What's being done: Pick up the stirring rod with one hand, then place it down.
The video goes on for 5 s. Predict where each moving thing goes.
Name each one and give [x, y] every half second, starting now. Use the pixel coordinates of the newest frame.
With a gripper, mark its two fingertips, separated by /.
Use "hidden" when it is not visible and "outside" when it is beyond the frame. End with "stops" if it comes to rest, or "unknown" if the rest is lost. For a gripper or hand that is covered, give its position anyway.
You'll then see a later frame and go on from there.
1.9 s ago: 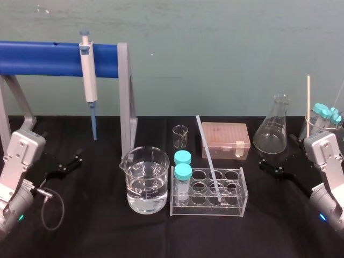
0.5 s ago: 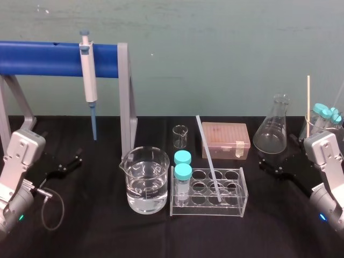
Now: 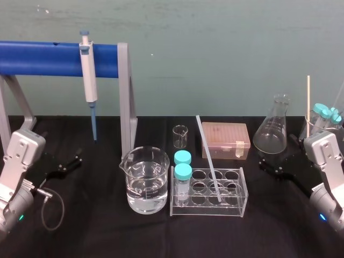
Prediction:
translucent white stirring rod: [209, 158] [209, 158] [209, 158] [209, 158] [209, 158] [210, 158] [210, 158] [211, 158] [211, 154] [212, 146] [221, 125]
robot's right gripper: [259, 153]/[288, 137] [246, 136]/[275, 123] [208, 124]/[234, 114] [186, 135]/[210, 123] [185, 140]/[209, 128] [187, 139]/[207, 129] [193, 136]/[202, 132] [198, 135]/[200, 134] [196, 128]/[198, 127] [200, 126]/[202, 125] [209, 100]/[212, 99]

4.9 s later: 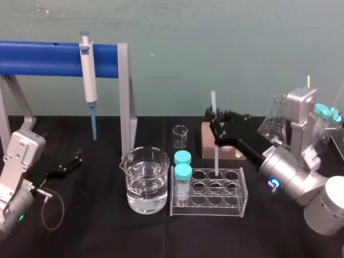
translucent white stirring rod: [216, 133] [243, 91] [249, 95] [247, 97] [245, 99] [245, 100] stops
robot's right gripper: [205, 111]/[208, 110] [235, 67]/[238, 66] [241, 71]/[244, 69] [239, 74]/[242, 72] [237, 76]/[240, 74] [237, 76]/[240, 75] [237, 77]/[240, 76] [236, 78]/[239, 76] stops

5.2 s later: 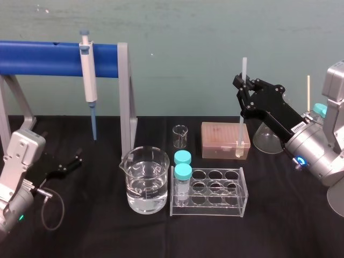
translucent white stirring rod: [242, 102] [229, 111] [220, 128] [218, 135] [216, 141] [215, 146] [214, 151] [215, 154] [213, 155] [211, 157] [208, 159]
robot's right gripper: [234, 78]/[237, 76] [221, 86]/[223, 85] [211, 107]/[213, 106] [208, 114]/[210, 112] [209, 116]/[211, 114] [205, 124]/[207, 123] [205, 131]/[207, 129] [206, 134]/[208, 132] [203, 134]/[209, 129] [196, 137]/[213, 125] [203, 130]/[227, 116]

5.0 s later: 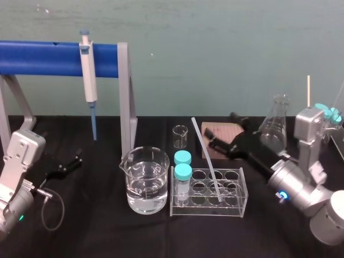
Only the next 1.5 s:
robot's right gripper: [203, 130]/[227, 116] [251, 122]/[281, 115] [251, 139]/[281, 133] [252, 137]/[282, 131]

